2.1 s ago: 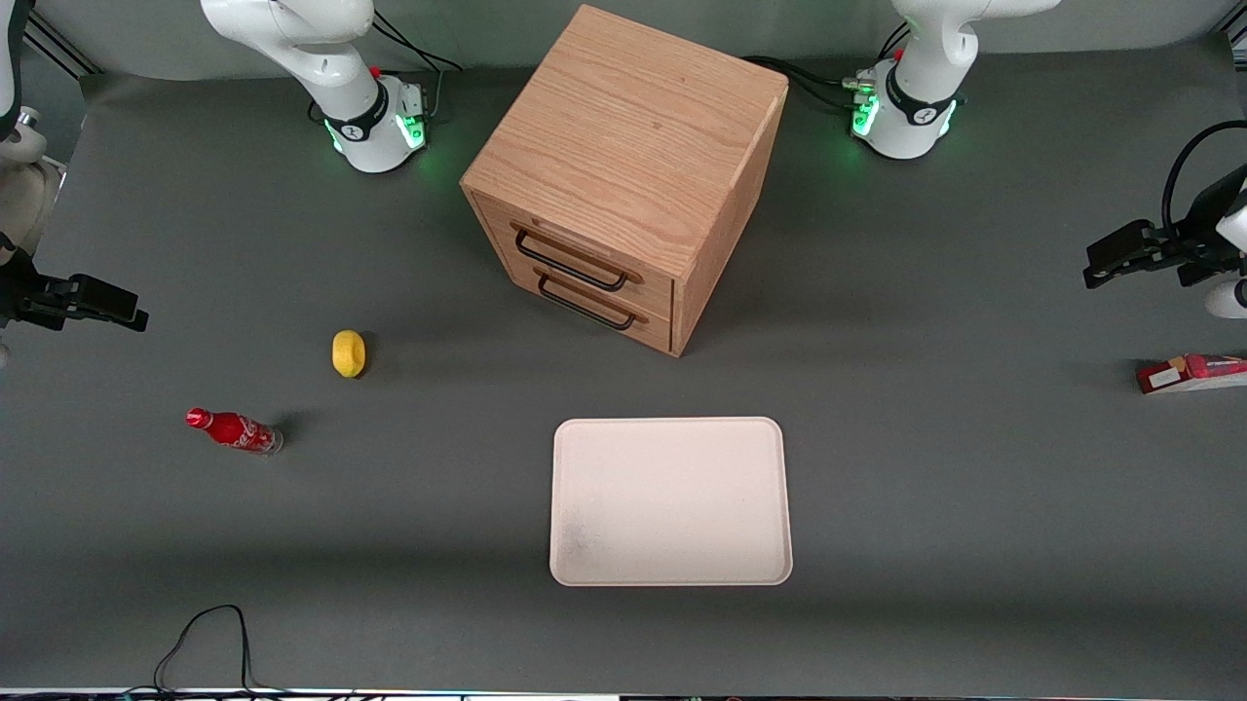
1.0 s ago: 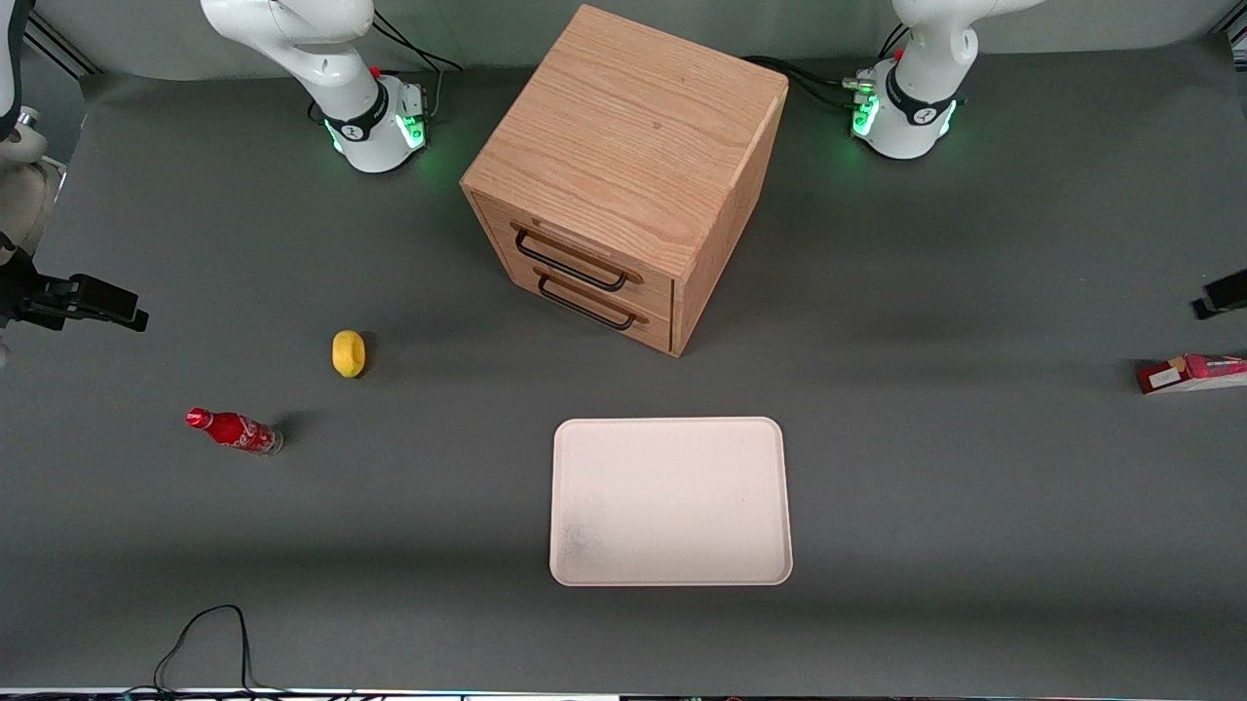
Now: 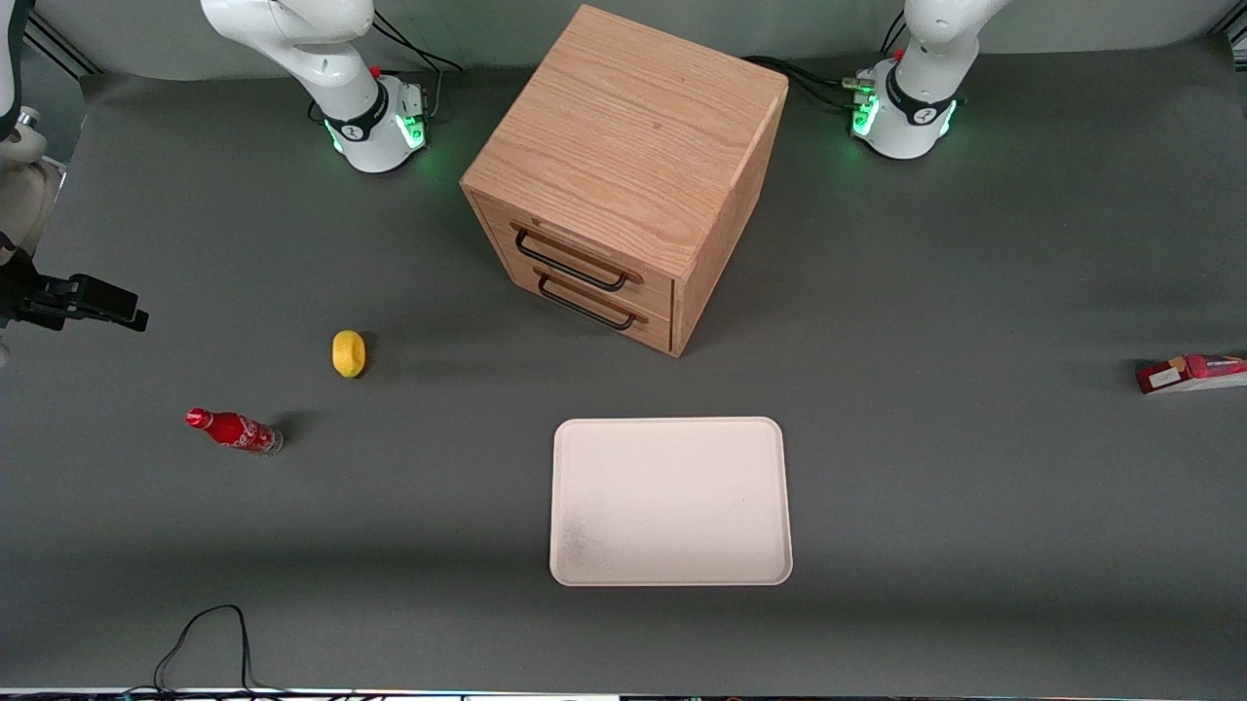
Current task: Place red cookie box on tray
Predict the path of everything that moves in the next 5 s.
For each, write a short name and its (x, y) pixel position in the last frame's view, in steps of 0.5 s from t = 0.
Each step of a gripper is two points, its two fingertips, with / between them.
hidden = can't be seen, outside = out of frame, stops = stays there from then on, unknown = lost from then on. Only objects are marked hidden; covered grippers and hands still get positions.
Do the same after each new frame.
red cookie box: (1202, 372) (1202, 372) (1202, 372) (1202, 372) (1202, 372) (1202, 372) (1202, 372) (1206, 375) (1228, 364) hidden hidden
gripper: outside outside outside outside outside outside outside (1243, 376)/(1243, 374) outside outside outside

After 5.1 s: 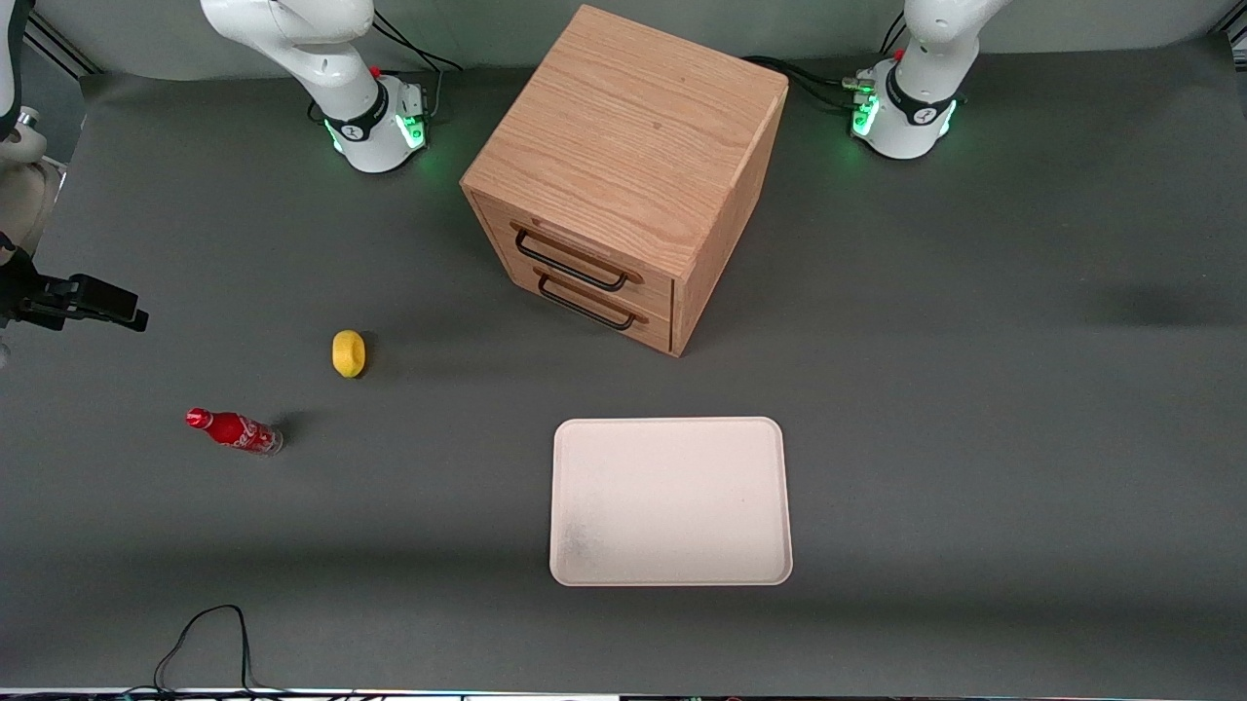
red cookie box: hidden (1222, 353) (1097, 391) (929, 373) (852, 379) (804, 385) (791, 440) (765, 486) stops
gripper: outside outside (1089, 385)/(1090, 383) (913, 364)/(915, 363) (847, 370)/(849, 369) (799, 374)/(801, 374) (789, 434)/(791, 434) (764, 480)/(765, 480) (760, 476)/(762, 476) (757, 477)/(759, 477) (745, 480)/(767, 479)

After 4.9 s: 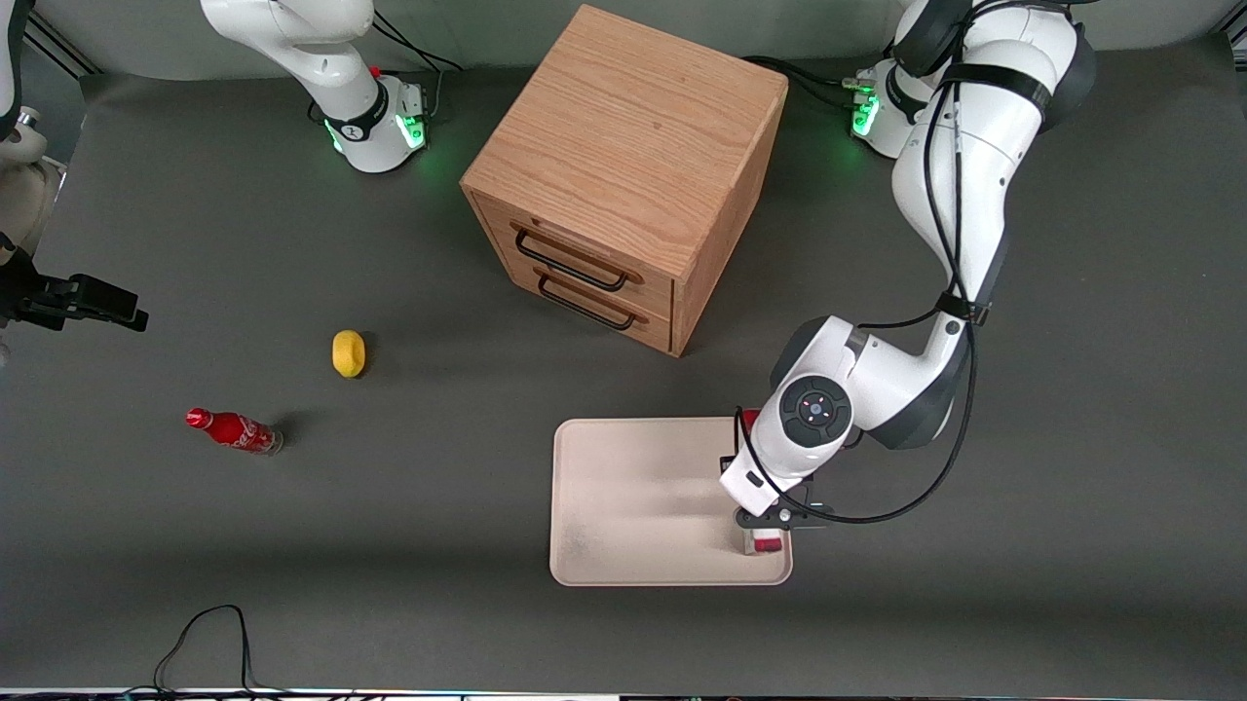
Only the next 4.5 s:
gripper: (753, 478)/(761, 478) (736, 486)/(789, 482) (777, 439)/(850, 430) (828, 341)/(913, 326) (946, 344)/(1031, 329) (1005, 333)/(1088, 321) (1067, 334)/(1150, 324) (1083, 316)/(1168, 307) (1077, 305)/(1163, 300) (1076, 303)/(1163, 302)

